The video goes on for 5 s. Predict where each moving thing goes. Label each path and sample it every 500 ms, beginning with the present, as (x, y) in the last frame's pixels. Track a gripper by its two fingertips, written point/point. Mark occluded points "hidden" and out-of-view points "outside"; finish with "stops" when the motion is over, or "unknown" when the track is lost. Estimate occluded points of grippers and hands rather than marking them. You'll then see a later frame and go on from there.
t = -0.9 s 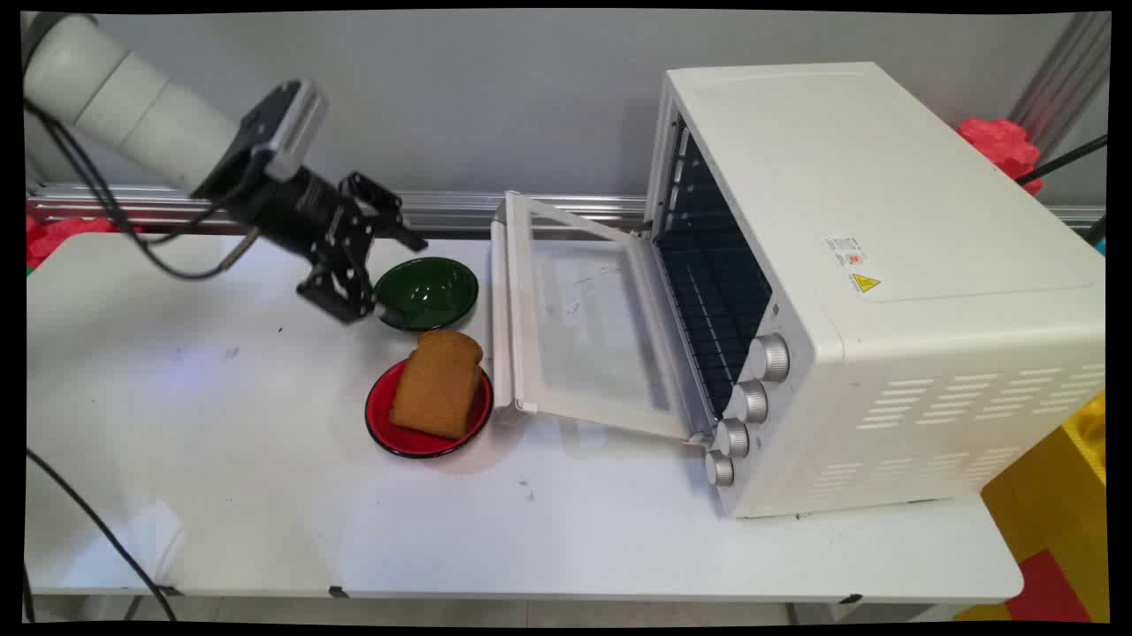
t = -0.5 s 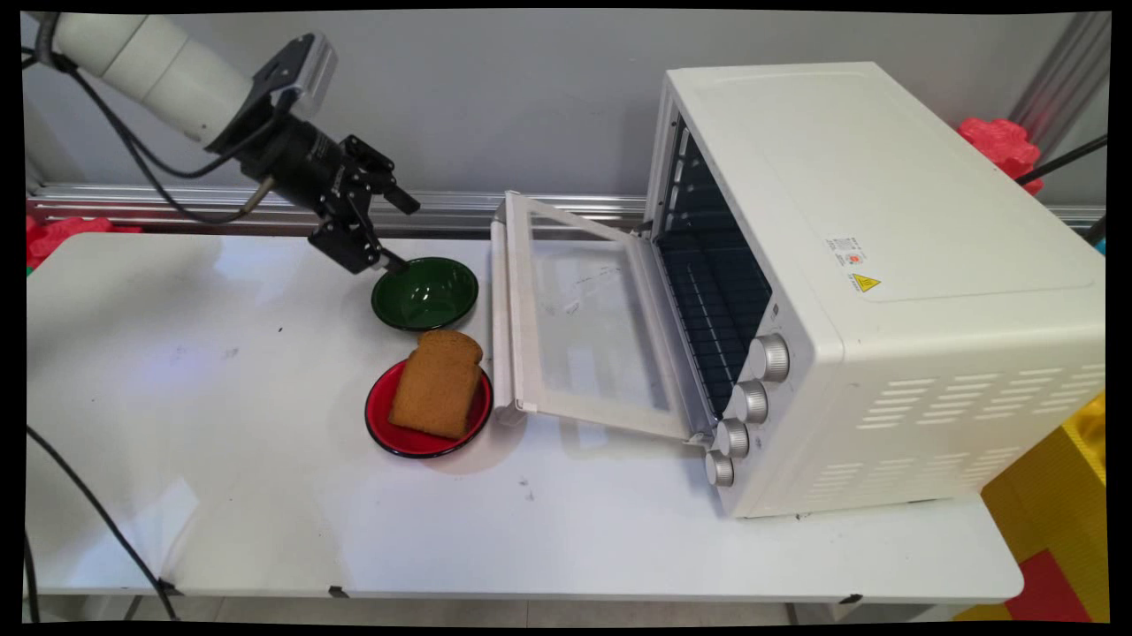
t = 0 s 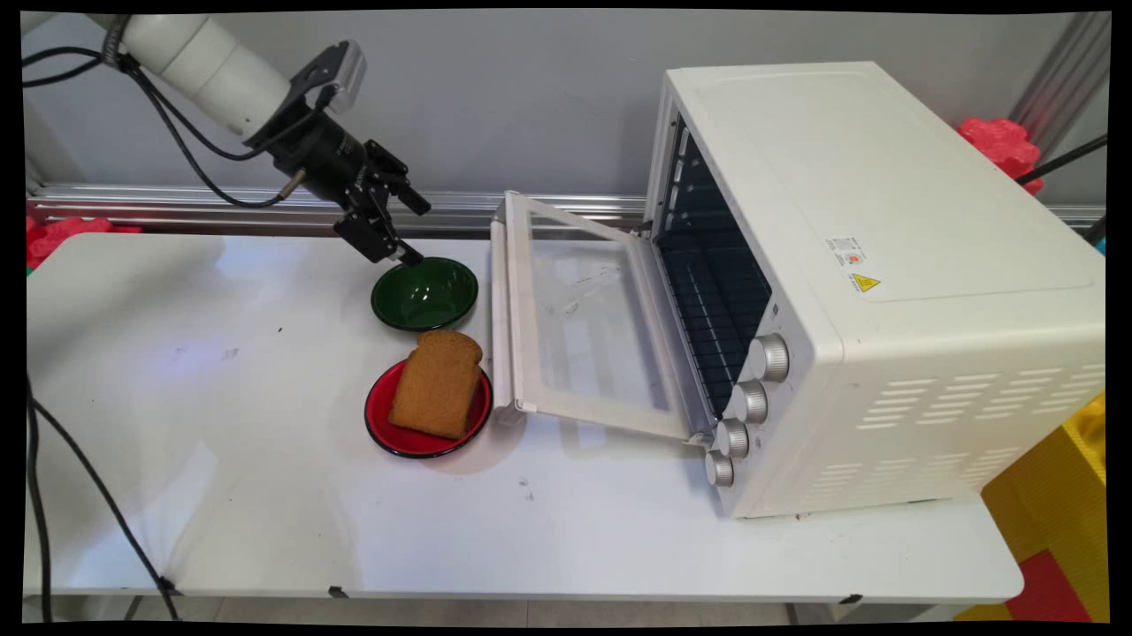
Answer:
black robot gripper: (419, 261)/(428, 208) (422, 275)/(428, 226) (427, 289)/(430, 241) (444, 293)/(448, 260) (461, 298)/(465, 280) (475, 304)/(480, 297) (482, 313)/(486, 306) (491, 322)/(494, 314) (499, 329)/(502, 322) (503, 328)/(507, 321) (516, 313)/(520, 306)

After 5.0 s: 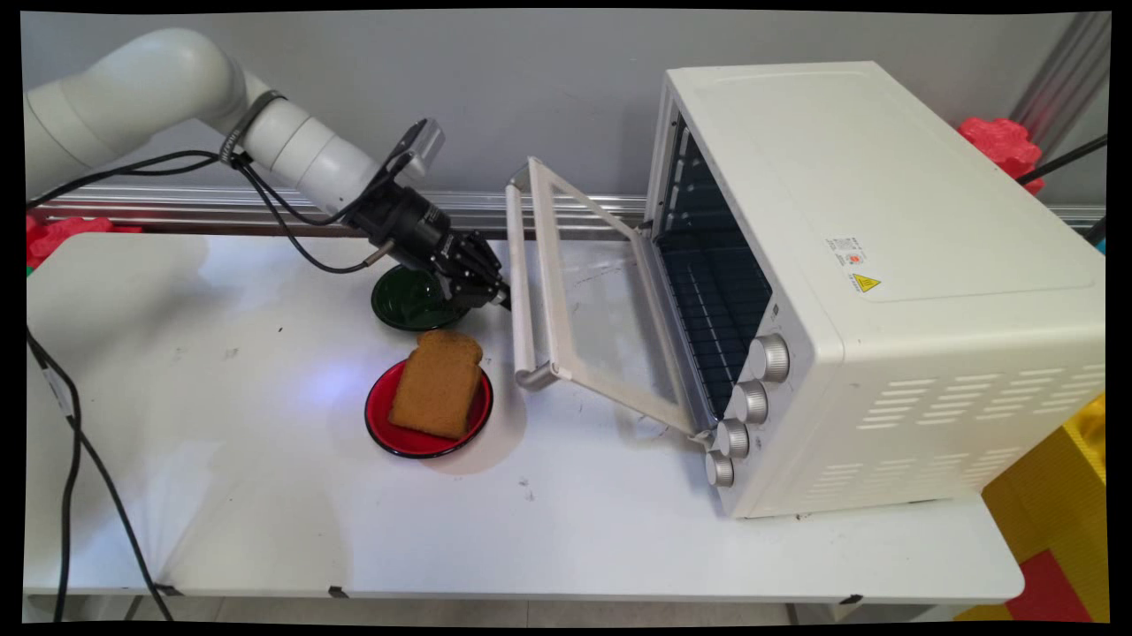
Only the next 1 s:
white-framed glass oven door: (598, 299) (611, 289) (624, 279)
black robot gripper: (516, 313)/(520, 306) (536, 290)/(539, 282) (555, 266)/(558, 259)

